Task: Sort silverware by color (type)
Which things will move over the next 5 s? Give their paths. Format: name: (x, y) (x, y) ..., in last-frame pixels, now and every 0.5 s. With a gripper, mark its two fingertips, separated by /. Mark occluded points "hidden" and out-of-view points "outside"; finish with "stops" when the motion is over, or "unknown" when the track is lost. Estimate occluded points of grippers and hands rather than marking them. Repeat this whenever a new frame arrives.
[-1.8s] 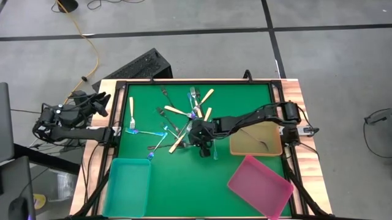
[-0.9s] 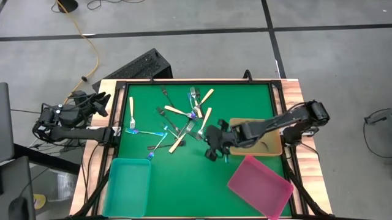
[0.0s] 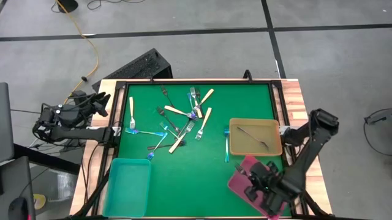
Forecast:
black metal fork: (252, 177) (256, 182) (259, 184) (260, 185) stops
robot's right gripper: (249, 177)/(249, 177) (253, 181)/(253, 180) (257, 183)/(258, 183) (257, 185)/(259, 183) (251, 187)/(252, 185) (232, 170)/(233, 167) (207, 147)/(207, 144) (191, 142)/(191, 136) (175, 148)/(173, 142) stops

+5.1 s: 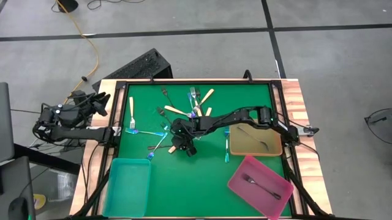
wooden-handled fork: (204, 124) (204, 124) (204, 124) (204, 124) (204, 124) (204, 124) (204, 124) (204, 124) (204, 124) (205, 125) (194, 130)
wooden-handled fork: (183, 137) (184, 139) (172, 131) (163, 122) (168, 126) stops
iridescent blue fork: (192, 106) (192, 106) (192, 106) (192, 106) (192, 107) (192, 109) (192, 111) (192, 112) stops
robot's right gripper: (176, 150)/(173, 145) (177, 147)/(175, 145) (170, 146)/(169, 143) (156, 147)/(156, 146) (183, 130)/(183, 124) (200, 132)/(199, 126) (207, 135)/(204, 130) (204, 133)/(201, 129) (206, 128)/(203, 124) (204, 129)/(204, 128) (188, 133)/(188, 132)

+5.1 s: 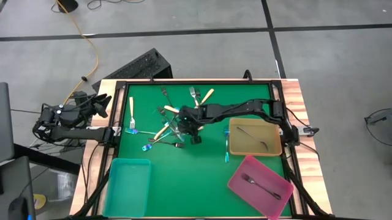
wooden-handled fork: (191, 131) (165, 140) (162, 146) (148, 169) (149, 171) (148, 171) (148, 171) (147, 171) (147, 170) (141, 181) (139, 188)
robot's right gripper: (182, 134)/(182, 132) (152, 148)/(152, 146) (149, 154)/(148, 152) (134, 176)/(132, 174) (137, 177)/(135, 175) (137, 176)/(136, 175) (139, 177)/(137, 174) (138, 175)/(137, 173) (138, 174)/(137, 171) (139, 174)/(136, 168) (134, 161)/(131, 153)

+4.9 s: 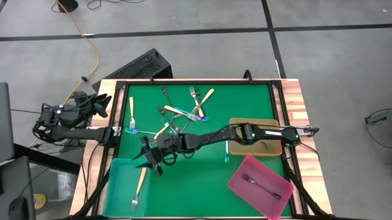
robot's right gripper: (134, 166)/(131, 159) (152, 130)/(151, 123) (186, 97)/(187, 89) (214, 103)/(215, 96) (238, 120)/(239, 113) (219, 140)/(222, 134) (215, 152)/(212, 146) (226, 153)/(220, 149) (227, 156)/(223, 154) (227, 156)/(226, 155) (228, 155)/(228, 155)

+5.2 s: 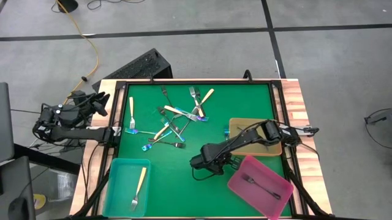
iridescent blue fork: (227, 145) (225, 142) (205, 134) (203, 133) (203, 135) (203, 135) (201, 133) (198, 131) (191, 118) (203, 103) (228, 100)
robot's right gripper: (229, 156)/(229, 156) (226, 157)/(226, 156) (206, 141)/(206, 140) (202, 132)/(201, 130) (206, 136)/(201, 129) (207, 133)/(202, 128) (208, 132)/(205, 129) (205, 131)/(205, 131) (193, 123)/(193, 123) (208, 111)/(208, 111) (234, 103)/(234, 102)

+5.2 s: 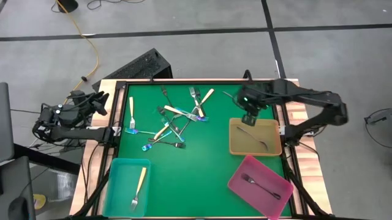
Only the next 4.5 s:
iridescent blue fork: (238, 100) (252, 116) (255, 124) (254, 127) (253, 133) (252, 137) (252, 138) stops
robot's right gripper: (245, 108)/(245, 108) (261, 124)/(262, 124) (261, 131)/(262, 131) (258, 133)/(259, 133) (262, 137)/(262, 137) (262, 138)/(262, 138) (259, 139)/(259, 138) (258, 140)/(259, 137) (257, 140)/(258, 136) (251, 140)/(252, 136)

